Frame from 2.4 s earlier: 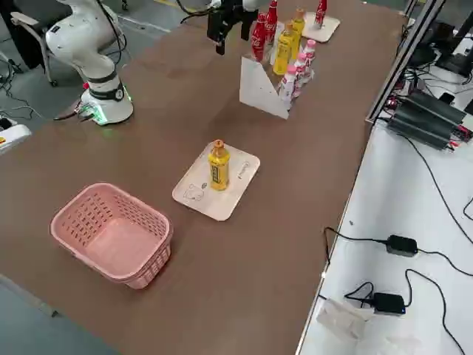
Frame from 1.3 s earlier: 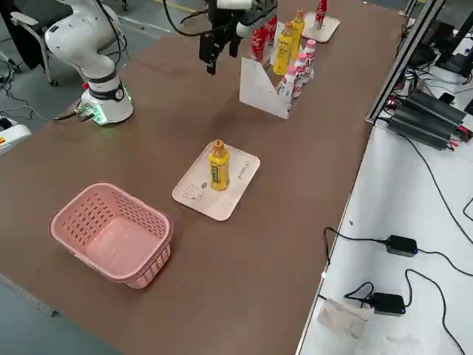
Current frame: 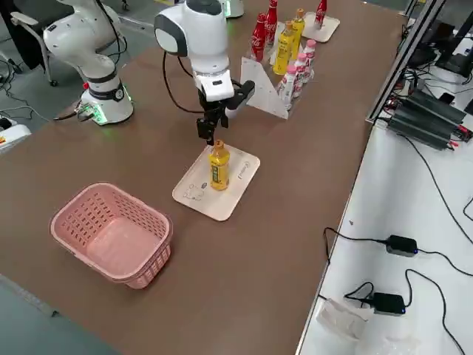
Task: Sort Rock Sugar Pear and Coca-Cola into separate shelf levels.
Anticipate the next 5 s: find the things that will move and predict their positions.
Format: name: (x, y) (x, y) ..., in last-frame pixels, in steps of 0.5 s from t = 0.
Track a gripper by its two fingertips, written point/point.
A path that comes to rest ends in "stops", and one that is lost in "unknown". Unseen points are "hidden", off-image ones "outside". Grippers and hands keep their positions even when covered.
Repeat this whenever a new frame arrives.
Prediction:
yellow pear drink bottle: (219, 166) (219, 166) (219, 166) (219, 166) (219, 166) (219, 166) (219, 166) (219, 166) (219, 166) (224, 148) (230, 125)
red Coca-Cola bottle: (321, 12) (321, 11) (322, 10) hidden hidden hidden (292, 4) (288, 7) (285, 9) (284, 11) (284, 14)
black robot gripper: (210, 144)/(225, 127) (209, 147)/(221, 132) (208, 149)/(218, 137) (209, 149)/(219, 138) (210, 149)/(220, 138) (210, 150)/(220, 140) (211, 151)/(220, 141) (213, 153)/(222, 143) (215, 152)/(220, 145) (222, 131)/(228, 126) (232, 106)/(237, 100)

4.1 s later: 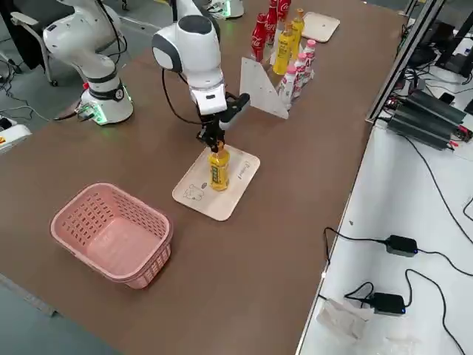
yellow pear drink bottle: (219, 166) (225, 143) (231, 121) (247, 94) (262, 68) (277, 41) (277, 49) (277, 56) (276, 63) stops
black robot gripper: (215, 152)/(220, 146) (224, 126)/(229, 121) (234, 101)/(239, 95) (249, 74)/(254, 69) (265, 48)/(269, 42) (281, 21)/(285, 16) (280, 29)/(284, 23) (278, 36)/(283, 31) (277, 44)/(282, 39) (281, 48)/(289, 39) (285, 52)/(296, 39)

